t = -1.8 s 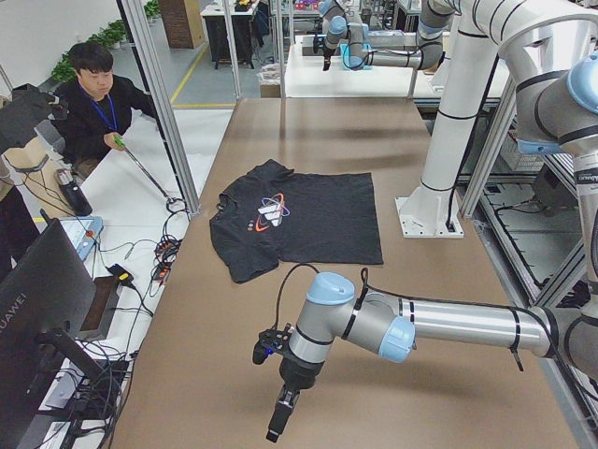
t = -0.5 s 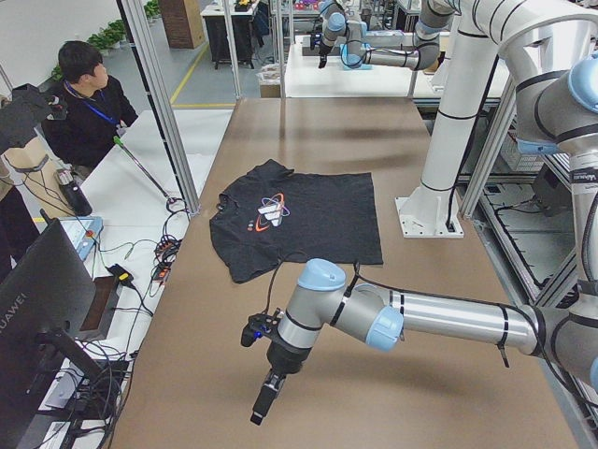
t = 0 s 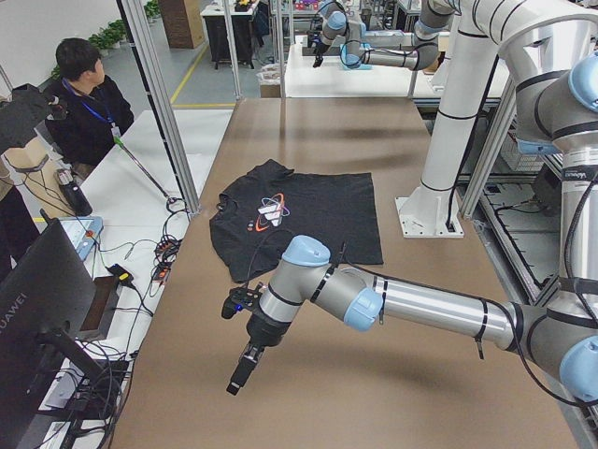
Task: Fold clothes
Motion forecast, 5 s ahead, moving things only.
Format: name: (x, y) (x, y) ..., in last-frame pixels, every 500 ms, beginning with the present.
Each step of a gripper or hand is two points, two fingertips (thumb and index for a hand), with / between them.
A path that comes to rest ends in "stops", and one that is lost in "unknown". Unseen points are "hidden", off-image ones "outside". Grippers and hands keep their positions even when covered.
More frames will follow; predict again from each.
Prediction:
left gripper: (231, 395)/(235, 392) (223, 344)/(227, 342) (217, 299)/(221, 297) (222, 294)/(226, 292) (227, 290)/(230, 287) (232, 285)/(234, 282) (229, 281)/(231, 279) (227, 278)/(229, 277) (231, 269)/(233, 268) (239, 249)/(242, 248) (247, 229)/(250, 228)
right gripper: (314, 67)/(317, 66) (304, 77)/(307, 76) (295, 87)/(298, 86) (292, 102)/(295, 101) (290, 118)/(292, 117) (287, 133)/(290, 132) stops
hand on the left: outside outside outside outside outside (110, 116)/(116, 124) (101, 106)/(109, 113) (96, 101)/(105, 107) stops
hand on the right: outside outside (120, 130)/(118, 135) (118, 125)/(114, 130) (115, 119)/(109, 124) (112, 114)/(104, 119) (101, 105)/(93, 109) (96, 100)/(89, 105) stops

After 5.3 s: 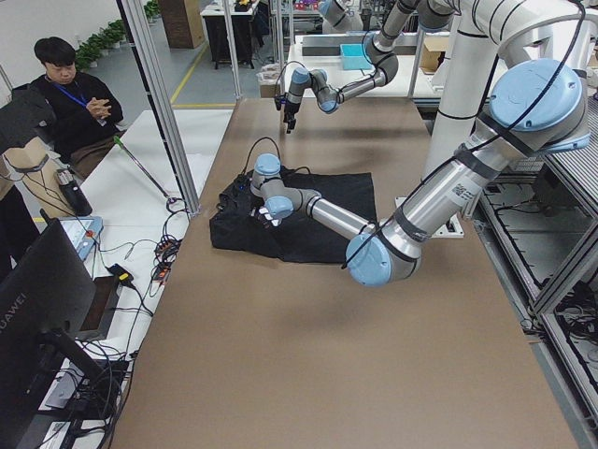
left gripper: (252, 216)/(255, 215) (262, 216)/(265, 216) (271, 217)/(274, 216) (275, 218)/(278, 217) (276, 219)/(279, 218) (277, 220)/(280, 219) (277, 222)/(280, 220) (278, 223)/(281, 221) (274, 223)/(278, 220) (266, 221)/(269, 219) (260, 217)/(263, 214)
right gripper: (287, 133)/(290, 132) (286, 134)/(289, 133) (286, 134)/(289, 133) (281, 142)/(284, 141) (274, 153)/(277, 152) (269, 162)/(272, 160) (270, 162)/(273, 161) (270, 161)/(272, 161) (266, 161)/(268, 160) (258, 162)/(260, 161) (258, 171)/(260, 170)
hand on the left: (100, 100)/(110, 107) (101, 103)/(111, 109) (102, 106)/(111, 112) (102, 108)/(111, 113) (101, 108)/(111, 114) (101, 108)/(111, 114) stops
hand on the right: (97, 98)/(90, 105) (98, 102)/(91, 108) (100, 106)/(93, 112) (100, 108)/(94, 113) (101, 108)/(94, 113) (101, 108)/(95, 113) (102, 109)/(96, 114) stops

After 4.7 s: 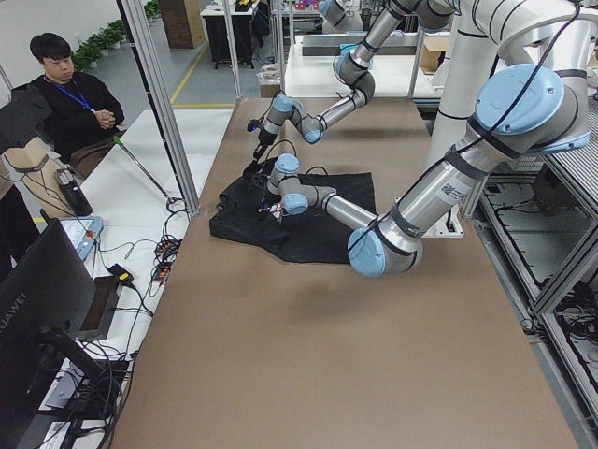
left gripper: (262, 221)/(265, 218) (258, 214)/(262, 211) (258, 214)/(262, 211) (259, 215)/(263, 212) (261, 216)/(265, 213) (275, 221)/(279, 218) (311, 227)/(314, 225) (351, 233)/(355, 230) (376, 257)/(380, 254) (384, 265)/(387, 262) (384, 266)/(388, 263)
right gripper: (254, 162)/(256, 161) (262, 179)/(263, 178) (261, 186)/(263, 185) (267, 185)/(270, 184) (281, 174)/(285, 173) (301, 166)/(304, 165) (320, 165)/(323, 164) (339, 165)/(342, 164) (354, 164)/(357, 163) stops

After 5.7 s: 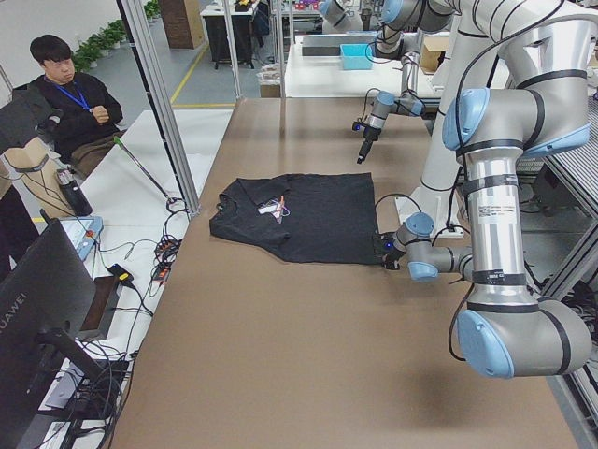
left gripper: (385, 268)/(389, 264) (384, 266)/(387, 264) (383, 265)/(386, 264) (383, 264)/(386, 263) (383, 264)/(386, 263) (383, 264)/(386, 263) (383, 264)/(386, 263) (383, 264)/(386, 263) (383, 264)/(386, 263) (373, 249)/(375, 248) (361, 234)/(364, 233)
right gripper: (358, 164)/(361, 163) (358, 164)/(361, 163) (358, 164)/(361, 163) (362, 168)/(365, 167) (366, 172)/(369, 170) (369, 175)/(372, 173) (370, 175)/(372, 174) (370, 175)/(371, 174) (368, 174)/(370, 173) (363, 166)/(365, 165) (357, 157)/(359, 156)
hand on the left: (99, 107)/(107, 113) (99, 107)/(107, 113) (99, 107)/(107, 113) (99, 107)/(107, 114) (99, 107)/(107, 115) (99, 108)/(107, 115) (98, 108)/(107, 115) (86, 98)/(94, 102) (56, 73)/(60, 67) stops
hand on the right: (101, 109)/(95, 115) (101, 109)/(95, 115) (101, 109)/(95, 115) (101, 109)/(95, 115) (101, 109)/(95, 116) (101, 109)/(95, 116) (100, 109)/(95, 116) (103, 112)/(99, 118) (113, 118)/(109, 124) stops

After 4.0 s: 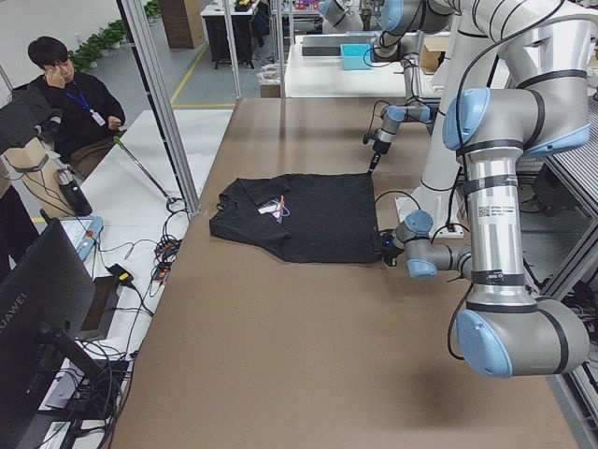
black printed T-shirt: (299, 215) (297, 214) (295, 212) (298, 209) (303, 204) (314, 204) (325, 203) (329, 202) (324, 201) (320, 200) (318, 201)
left gripper: (383, 264)/(386, 263) (372, 248)/(375, 247) (361, 233)/(364, 232) (361, 219)/(363, 218) (366, 205)/(369, 204) (356, 203)/(359, 202) (346, 201)/(349, 200) (328, 198)/(331, 198) (297, 197)/(299, 196) (277, 201)/(280, 200) (269, 212)/(272, 211)
right gripper: (368, 174)/(370, 173) (363, 165)/(365, 164) (357, 157)/(359, 156) (365, 146)/(367, 145) (381, 134)/(383, 133) (381, 133)/(382, 132) (380, 133)/(382, 132) (370, 133)/(372, 132) (345, 134)/(347, 133) (328, 138)/(330, 137) (321, 145)/(324, 144)
hand on the left: (54, 72)/(59, 65) (53, 72)/(60, 65) (53, 72)/(60, 65) (71, 82)/(80, 81) (100, 98)/(110, 104) outside outside outside outside outside outside
hand on the right: (113, 118)/(109, 124) (113, 118)/(109, 125) (113, 119)/(109, 125) (111, 118)/(106, 125) (107, 118)/(100, 124) (105, 116)/(99, 124) (103, 114)/(98, 124) (100, 115)/(94, 125) (95, 119)/(87, 128) stops

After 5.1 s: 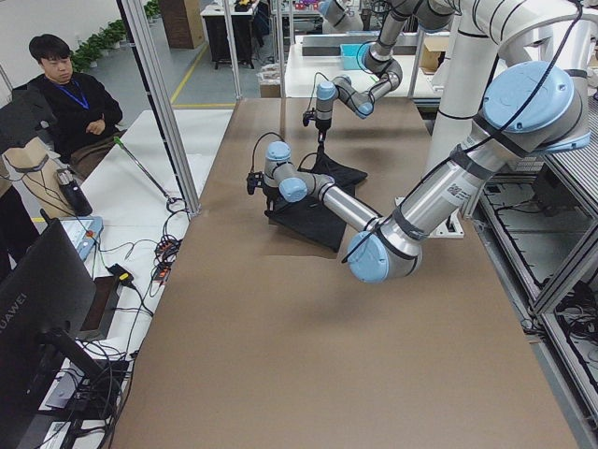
black printed T-shirt: (318, 201) (317, 203) (316, 204) (315, 205) (315, 205) (314, 205) (313, 206) (307, 207) (301, 208) (284, 210) (275, 212)
left gripper: (268, 214)/(271, 213) (268, 217)/(271, 215) (275, 223)/(279, 220) (299, 234)/(303, 231) (319, 243)/(324, 241) (325, 248)/(329, 246) (329, 252)/(332, 251) (305, 250)/(308, 249) (282, 248)/(285, 247) (247, 235)/(250, 234) (228, 228)/(231, 227)
right gripper: (320, 146)/(322, 145) (317, 156)/(320, 155) stops

